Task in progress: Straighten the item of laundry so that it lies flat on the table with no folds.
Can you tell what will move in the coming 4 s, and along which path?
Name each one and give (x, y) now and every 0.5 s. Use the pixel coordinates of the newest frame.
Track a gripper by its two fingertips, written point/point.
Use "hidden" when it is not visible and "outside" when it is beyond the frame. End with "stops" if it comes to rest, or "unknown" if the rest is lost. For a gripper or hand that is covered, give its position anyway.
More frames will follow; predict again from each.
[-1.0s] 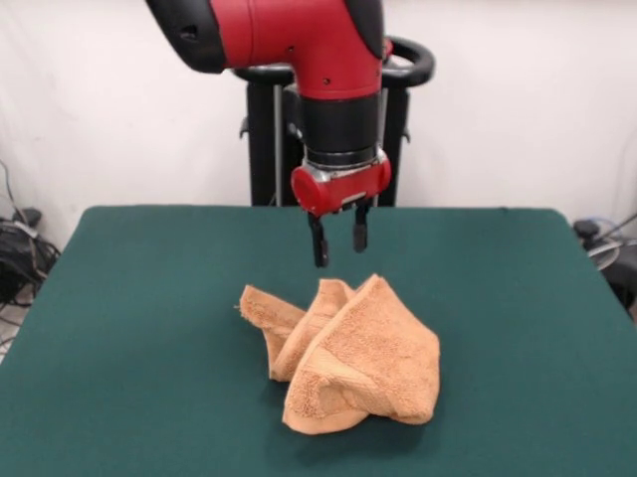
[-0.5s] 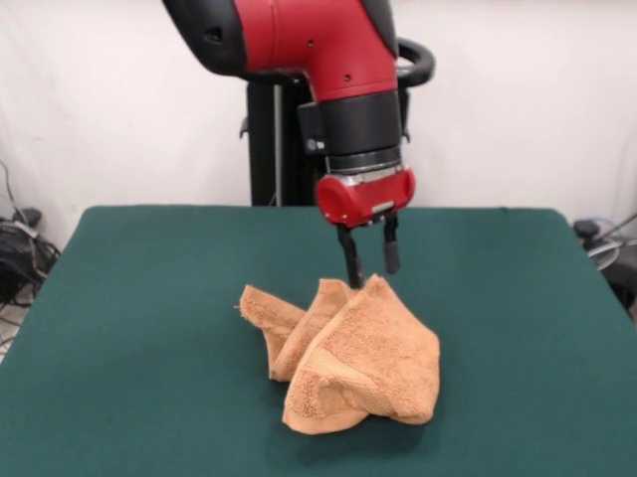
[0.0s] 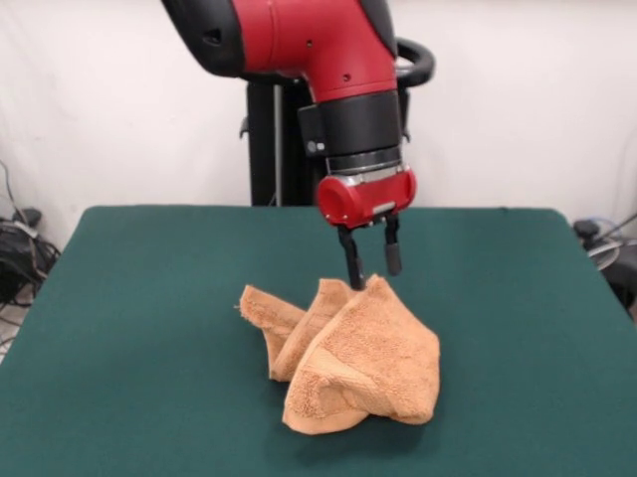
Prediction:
orange towel: (350, 353) (350, 353) (350, 353) (353, 349) (353, 345) (352, 351) (349, 356) (344, 361) (336, 349)
robot gripper: (358, 288)/(395, 273) (337, 288)/(376, 275) (315, 300)/(356, 286) (330, 311)/(369, 295) (333, 311)/(370, 296) (323, 314)/(361, 297) (308, 310)/(343, 295) (307, 297)/(322, 290) (305, 277)/(319, 270)

